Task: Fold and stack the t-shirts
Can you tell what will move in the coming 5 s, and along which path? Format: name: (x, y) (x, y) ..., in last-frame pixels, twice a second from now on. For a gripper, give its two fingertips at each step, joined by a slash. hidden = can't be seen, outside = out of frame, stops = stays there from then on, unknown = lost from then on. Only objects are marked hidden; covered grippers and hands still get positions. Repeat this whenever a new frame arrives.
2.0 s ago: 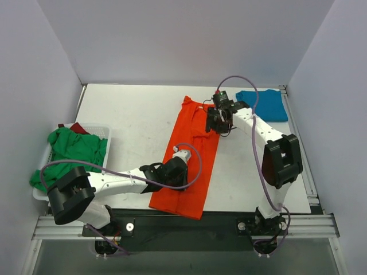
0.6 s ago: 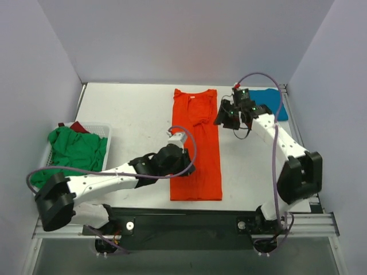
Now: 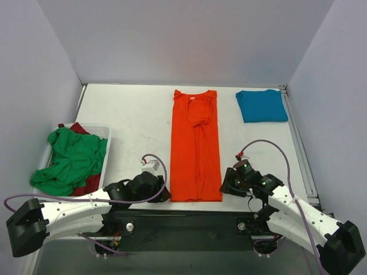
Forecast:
orange t-shirt: (196, 147) (196, 147) (196, 147) (197, 155) (197, 144) (197, 135) (197, 134) (197, 131) stops
robot's left gripper: (164, 195)/(171, 195) (167, 198)/(174, 198) (173, 200)/(173, 200) (171, 206)/(171, 206) (180, 175)/(180, 175) (183, 137)/(183, 137) (178, 136)/(178, 136) (176, 130)/(176, 130) (168, 128)/(176, 124) (192, 127)/(192, 127) (196, 130)/(196, 130)
robot's right gripper: (220, 190)/(229, 191) (216, 196)/(224, 198) (219, 197)/(221, 198) (222, 206)/(224, 206) (218, 175)/(220, 176) (216, 138)/(218, 139) (216, 132)/(218, 133) (218, 128)/(219, 129) (215, 123)/(225, 127) (203, 126)/(205, 126) (200, 129)/(203, 129)

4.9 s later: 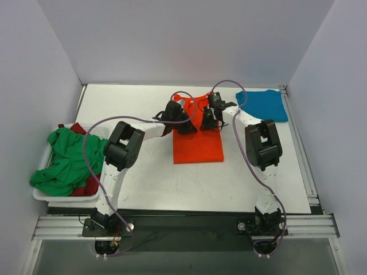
orange t-shirt: (197, 129) (196, 139) (193, 157) (193, 163) (191, 162) stops
robot's left gripper: (196, 131)/(196, 131) (193, 136)/(193, 136) (192, 160)/(192, 160) (182, 169)/(182, 169) (170, 163)/(170, 163) (166, 161)/(166, 161) (165, 163)/(165, 163) (164, 163)/(164, 163) (160, 170)/(163, 169) (163, 194)/(165, 194) (157, 198)/(163, 197)
robot's right gripper: (200, 129)/(203, 129) (201, 133)/(203, 134) (200, 156)/(202, 157) (204, 166)/(207, 166) (216, 162)/(218, 163) (216, 164)/(219, 165) (211, 165)/(213, 165) (212, 163)/(215, 164) (213, 174)/(216, 176) (216, 193)/(219, 195) (219, 196)/(224, 199)

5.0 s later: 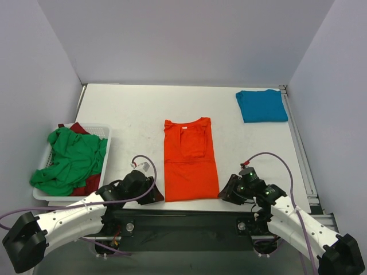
orange t-shirt: (190, 161) (190, 161) (190, 161) (191, 163) (193, 165) (194, 167) (194, 167) (194, 168) (195, 157) (195, 145) (193, 138)
robot's left gripper: (158, 199)/(163, 198) (164, 202)/(169, 201) (168, 201)/(168, 201) (167, 204)/(167, 204) (165, 208)/(170, 207) (168, 207)/(173, 206) (169, 206)/(169, 206) (170, 200)/(170, 200) (173, 162)/(173, 162) (174, 125)/(174, 125) (167, 120)/(174, 115)
robot's right gripper: (218, 196)/(223, 199) (214, 197)/(218, 199) (216, 197)/(218, 199) (219, 203)/(220, 203) (219, 207)/(221, 208) (219, 208)/(220, 208) (219, 208)/(221, 209) (219, 201)/(221, 201) (220, 164)/(222, 165) (215, 124)/(216, 125) (212, 118)/(219, 122)

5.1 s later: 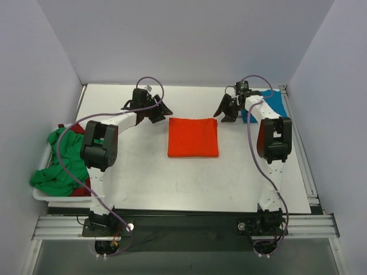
orange t-shirt: (193, 137) (193, 137) (191, 147) (189, 162) (188, 165) (189, 165) (190, 163) (195, 162) stops
robot's left gripper: (165, 118)/(172, 113) (174, 119)/(180, 116) (179, 136)/(184, 134) (174, 151)/(179, 149) (164, 146)/(171, 145) (166, 144)/(169, 143) (169, 140)/(169, 140) (171, 138)/(178, 137) (173, 135)/(178, 135) (197, 165)/(199, 165) (199, 169)/(201, 169)
robot's right gripper: (214, 116)/(221, 121) (207, 119)/(218, 123) (205, 135)/(212, 137) (205, 155)/(213, 157) (207, 149)/(214, 150) (209, 147)/(211, 147) (213, 143)/(215, 143) (220, 150)/(223, 151) (218, 150)/(231, 154) (215, 153)/(226, 159) (212, 154)/(222, 159)

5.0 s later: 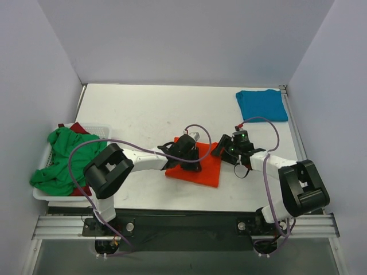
orange t-shirt: (195, 162) (199, 160) (213, 149) (229, 125) (241, 110) (249, 102) (254, 98) (258, 98) (265, 99) (266, 103) (267, 103)
robot's left gripper: (199, 169)/(201, 169) (201, 163)/(203, 163) (177, 138)/(179, 138) (163, 144)/(165, 144) (160, 146)/(162, 146) (161, 148)/(163, 148) (161, 149)/(163, 149) (161, 149)/(163, 150) (161, 150)/(163, 151) (162, 151)/(164, 151) (159, 149)/(162, 149)
robot's right gripper: (212, 154)/(221, 158) (214, 152)/(216, 153) (228, 132)/(230, 132) (241, 101)/(243, 101) (250, 86)/(252, 85) (256, 81)/(258, 80) (261, 76)/(263, 75) (269, 79)/(271, 78) (276, 81)/(278, 80) (267, 88)/(286, 83) (229, 97)/(252, 95)

